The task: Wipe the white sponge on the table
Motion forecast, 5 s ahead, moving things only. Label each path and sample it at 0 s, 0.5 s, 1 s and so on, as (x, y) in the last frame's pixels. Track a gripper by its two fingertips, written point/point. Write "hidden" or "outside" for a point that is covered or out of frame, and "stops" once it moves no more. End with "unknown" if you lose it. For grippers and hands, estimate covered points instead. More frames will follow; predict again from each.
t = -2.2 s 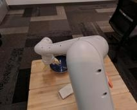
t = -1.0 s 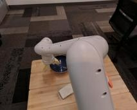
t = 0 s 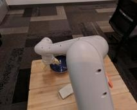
robot's right gripper: (45, 70)/(58, 64) (45, 70)/(58, 63) (45, 70)/(58, 63) (45, 70)/(57, 63) (45, 71)/(58, 63) (46, 76)/(59, 67) (52, 82)/(62, 70) (57, 87)/(60, 71) (59, 85)/(58, 69) (59, 85)/(58, 70) (58, 89)/(53, 73)

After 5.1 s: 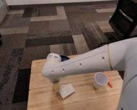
white sponge: (67, 91) (67, 91) (67, 91) (67, 91) (67, 91) (64, 92) (60, 93) (56, 92) (56, 89) (62, 87) (65, 89)
robot's right gripper: (58, 90)/(53, 74) (63, 94)/(54, 79) (67, 94)/(57, 81) (69, 95)/(58, 83) (70, 96)/(60, 85) (67, 93)/(64, 90) (61, 93)/(60, 92) (55, 92)/(53, 91) (55, 89)/(54, 88) (64, 86)/(63, 86) (67, 89)/(66, 88)

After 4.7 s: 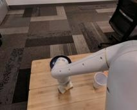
white sponge: (65, 87) (65, 90) (56, 91) (49, 91) (53, 88) (58, 86) (60, 86) (57, 90) (53, 94) (46, 89) (46, 85)
robot's right gripper: (66, 87)/(65, 86) (64, 91)/(63, 90) (53, 93)/(52, 92) (48, 91)/(47, 90) (51, 89)/(50, 88) (58, 85)/(57, 84) (65, 86)/(64, 85) (63, 90)/(62, 89) (52, 94)/(51, 93) (47, 89)/(46, 88) (48, 83)/(46, 82)

